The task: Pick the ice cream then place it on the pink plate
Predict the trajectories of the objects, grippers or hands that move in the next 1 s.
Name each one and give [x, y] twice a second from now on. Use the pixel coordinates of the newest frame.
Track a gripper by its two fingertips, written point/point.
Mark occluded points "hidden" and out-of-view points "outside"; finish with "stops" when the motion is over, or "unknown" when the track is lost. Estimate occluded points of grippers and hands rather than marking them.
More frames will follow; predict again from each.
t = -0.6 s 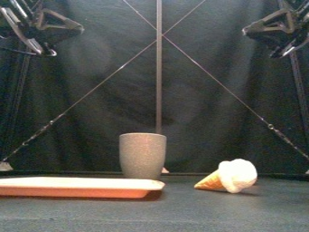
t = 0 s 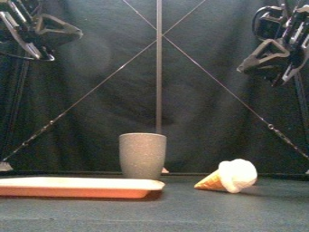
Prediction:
right gripper: [238, 69]/[239, 71] [232, 90]/[229, 120] [226, 141]/[227, 155]

